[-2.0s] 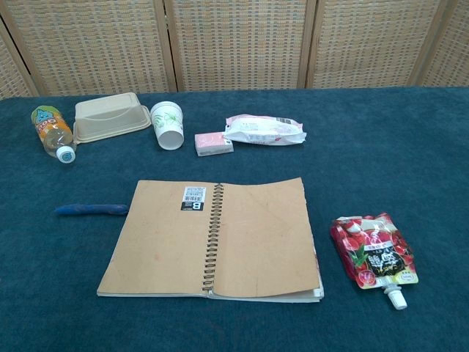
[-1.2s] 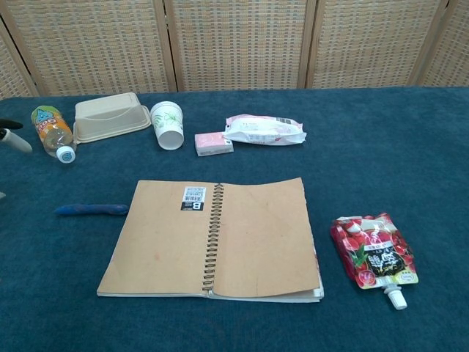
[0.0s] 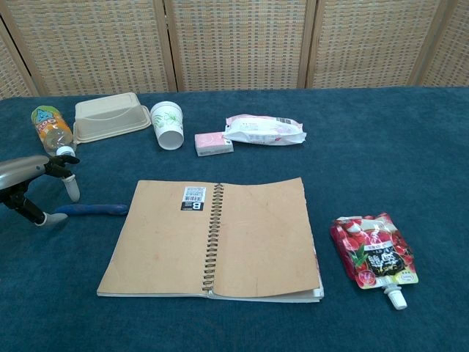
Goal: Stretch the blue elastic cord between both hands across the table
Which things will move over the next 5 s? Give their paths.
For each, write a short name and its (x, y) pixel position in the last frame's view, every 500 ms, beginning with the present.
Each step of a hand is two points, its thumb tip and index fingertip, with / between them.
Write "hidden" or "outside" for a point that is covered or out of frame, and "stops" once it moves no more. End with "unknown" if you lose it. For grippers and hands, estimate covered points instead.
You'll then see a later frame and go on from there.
blue elastic cord: (92, 210) (92, 210) (92, 211) (92, 210) (90, 201) (113, 161) (204, 123) (289, 111) (312, 118) (328, 116) (333, 114)
left robot hand: (66, 216)/(76, 200) (73, 214)/(80, 202) (74, 216)/(80, 204) (75, 215)/(80, 205) (73, 205)/(78, 197) (95, 171)/(100, 161) (185, 139)/(190, 128) (267, 131)/(270, 122) (288, 138)/(295, 129) (305, 135)/(309, 126) (312, 133)/(316, 124)
right robot hand: outside outside outside outside outside outside outside (462, 97)/(432, 49) (396, 110)/(374, 69) (366, 108)/(353, 74) (354, 97)/(352, 74)

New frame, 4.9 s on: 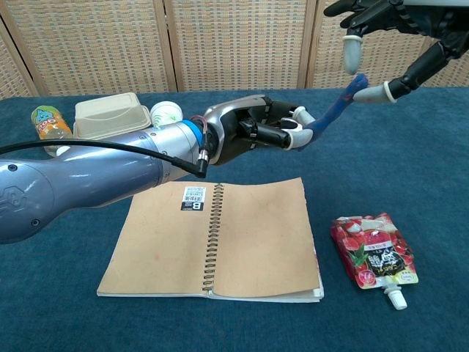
blue elastic cord: (332, 114) (335, 113) (336, 116) (336, 112) (322, 103) (298, 98) (278, 89) (254, 81) (235, 76) (242, 74) (264, 74)
left robot hand: (311, 133)/(315, 124) (314, 131)/(317, 122) (314, 135)/(319, 125) (312, 132)/(317, 122) (279, 123)/(283, 117) (214, 117)/(221, 112) (146, 104)/(153, 100) (62, 89)/(69, 86) (0, 79)/(4, 74) outside outside
right robot hand: (355, 97)/(352, 73) (353, 100)/(352, 79) (348, 100)/(350, 86) (349, 98)/(353, 83) (361, 87)/(365, 73) (380, 85)/(384, 73) (402, 77)/(407, 67) outside outside outside outside

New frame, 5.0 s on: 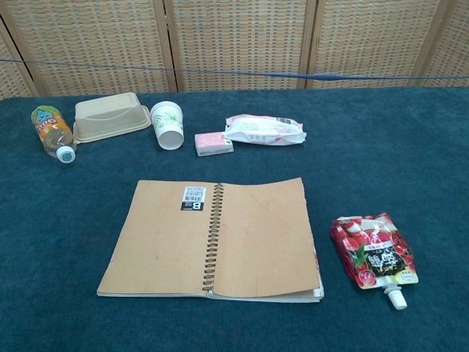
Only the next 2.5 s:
blue elastic cord: (264, 74) (286, 79) (450, 206) (450, 206) (450, 206) (375, 130)

